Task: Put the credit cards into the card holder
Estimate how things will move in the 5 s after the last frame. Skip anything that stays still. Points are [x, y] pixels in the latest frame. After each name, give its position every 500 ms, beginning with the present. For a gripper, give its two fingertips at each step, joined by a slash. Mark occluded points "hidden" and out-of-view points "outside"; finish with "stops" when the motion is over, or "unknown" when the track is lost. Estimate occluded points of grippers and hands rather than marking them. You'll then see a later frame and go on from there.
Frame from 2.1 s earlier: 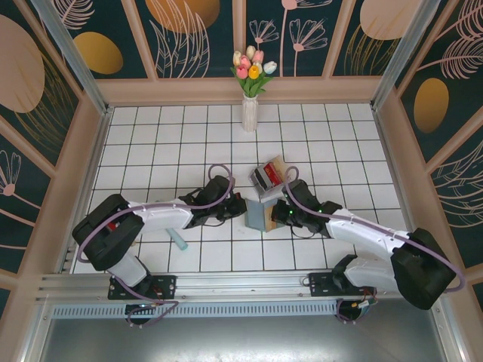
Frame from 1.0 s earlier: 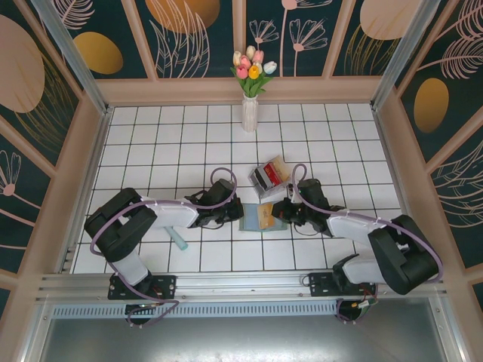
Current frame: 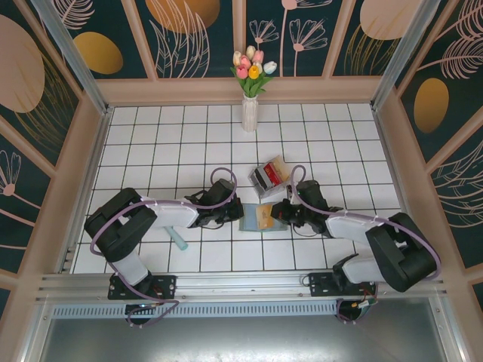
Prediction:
gold credit card: [264, 216] [266, 215] [263, 216] [264, 207] [263, 214] [269, 210] [275, 207] [279, 209] [285, 207] [281, 200] [279, 208]
robot's left gripper: [241, 212]/[241, 212] [241, 212]/[241, 212] [241, 212]/[241, 212] [241, 212]/[241, 212] [241, 212]/[242, 212] [241, 212]/[242, 212] [240, 212]/[240, 212] [240, 211]/[241, 211] [252, 205]/[252, 205] [243, 208]/[244, 208] [239, 213]/[239, 213]
robot's right gripper: [270, 213]/[271, 213] [273, 210]/[273, 210] [269, 212]/[269, 212] [269, 203]/[269, 203] [269, 211]/[269, 211] [262, 211]/[262, 212] [276, 201]/[276, 201] [283, 204]/[283, 204] [284, 203]/[285, 203] [285, 196]/[286, 196] [282, 203]/[282, 203]

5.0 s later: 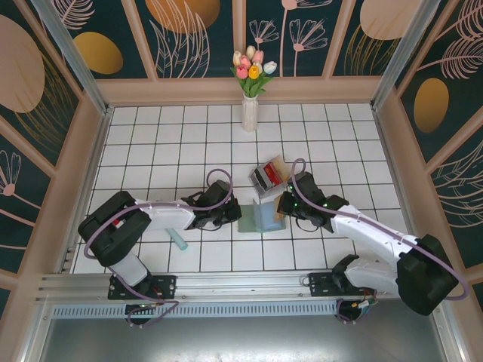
gold credit card: [279, 208] [281, 204] [282, 207] [282, 210] [273, 213] [264, 215] [269, 213] [262, 216] [256, 217] [254, 218] [250, 217]
robot's right gripper: [282, 203]/[282, 203] [284, 199]/[284, 199] [286, 200]/[286, 200] [284, 205]/[285, 205] [277, 205]/[278, 205] [264, 209]/[265, 209] [273, 208]/[273, 208] [268, 213]/[268, 213] [261, 214]/[261, 214] [259, 213]/[263, 214] [258, 218]/[258, 218]

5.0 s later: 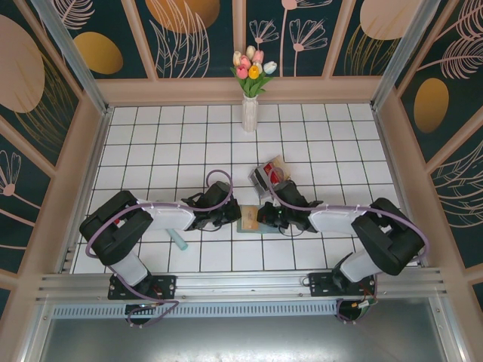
robot's left gripper: [238, 214]/[239, 214] [238, 213]/[239, 213] [238, 213]/[239, 213] [232, 213]/[236, 212] [228, 200]/[237, 198] [228, 193]/[238, 189] stops
robot's right gripper: [258, 218]/[258, 218] [260, 214]/[263, 214] [275, 213]/[277, 213] [280, 188]/[287, 190] [268, 174]/[277, 173] [259, 177]/[268, 174] [260, 177]/[268, 173] [263, 175]/[271, 172] stops

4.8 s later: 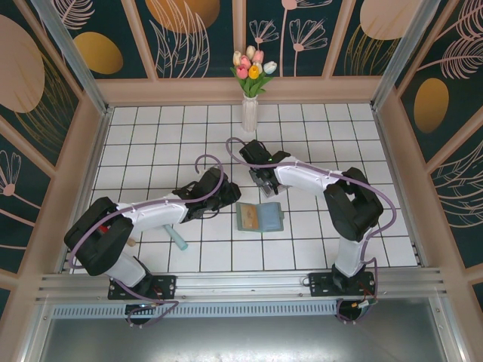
black credit card: [263, 180] [263, 180] [263, 180] [263, 179] [264, 178] [266, 175] [270, 162] [267, 160] [263, 166] [260, 172] [257, 192]
robot's left gripper: [228, 195]/[237, 192] [228, 196]/[237, 192] [228, 196]/[237, 192] [228, 196]/[237, 192] [228, 197]/[238, 193] [228, 197]/[238, 193] [230, 194]/[239, 190] [243, 174]/[251, 168] [253, 168]/[255, 165] [254, 166]/[254, 166] [253, 195]/[253, 195]
robot's right gripper: [264, 175]/[272, 171] [265, 178]/[274, 173] [269, 175]/[276, 171] [271, 174]/[275, 172] [272, 172]/[275, 171] [272, 169]/[274, 168] [271, 164]/[272, 163] [279, 160]/[279, 161] [269, 165]/[269, 165] [269, 166]/[271, 167] [284, 202]/[292, 207]

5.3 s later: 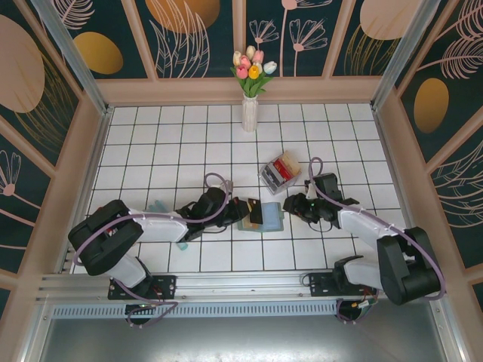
gold credit card: [249, 216] [250, 217] [250, 218] [253, 221] [252, 225] stops
black credit card: [255, 211] [256, 214] [260, 216] [267, 216] [268, 219] [267, 221] stops
robot's left gripper: [249, 208]/[250, 208] [248, 211]/[249, 211] [256, 213]/[256, 213] [262, 214]/[263, 214] [262, 219]/[267, 216] [258, 222]/[263, 220] [262, 222]/[263, 221] [258, 223]/[264, 221] [239, 207]/[252, 203] [225, 202]/[239, 195] [248, 181]/[262, 174]
robot's right gripper: [284, 207]/[292, 211] [281, 207]/[288, 211] [279, 211]/[284, 213] [279, 211]/[283, 213] [279, 213]/[282, 215] [278, 214]/[283, 217] [278, 215]/[282, 217] [279, 216]/[286, 220] [281, 203]/[290, 206] [283, 187]/[292, 188] [296, 155]/[308, 158]

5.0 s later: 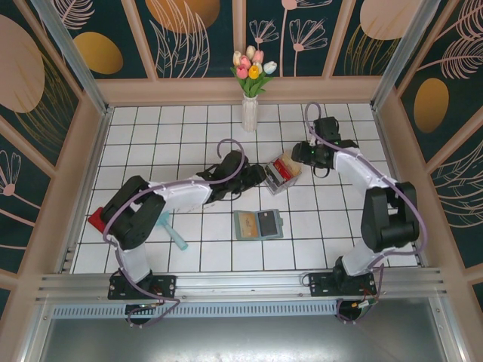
robot's right gripper: [296, 155]/[308, 158] [284, 159]/[294, 163] [285, 165]/[296, 169] [275, 163]/[283, 162] [274, 170]/[281, 169] [276, 173]/[284, 171] [277, 172]/[284, 170] [279, 170]/[285, 169] [280, 169]/[284, 168] [282, 168]/[283, 167] [280, 165]/[280, 165]

